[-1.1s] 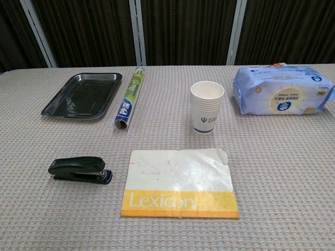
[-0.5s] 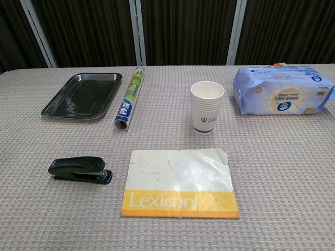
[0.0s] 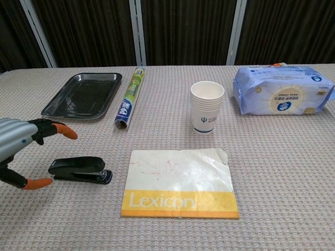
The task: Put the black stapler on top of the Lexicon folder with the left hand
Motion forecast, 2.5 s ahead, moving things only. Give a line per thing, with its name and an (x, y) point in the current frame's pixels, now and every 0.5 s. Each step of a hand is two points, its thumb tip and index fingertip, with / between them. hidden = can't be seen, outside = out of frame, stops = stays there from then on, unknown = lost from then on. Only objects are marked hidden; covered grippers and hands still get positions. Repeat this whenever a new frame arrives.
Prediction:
black stapler: (80, 170) (86, 163) (114, 151) (161, 151) (186, 167) (189, 173)
five-fingered robot hand: (52, 181)/(76, 138) (75, 174)/(88, 151) (106, 157)/(113, 142) (153, 158)/(160, 141) (176, 175)/(193, 142) (129, 155)/(156, 94)

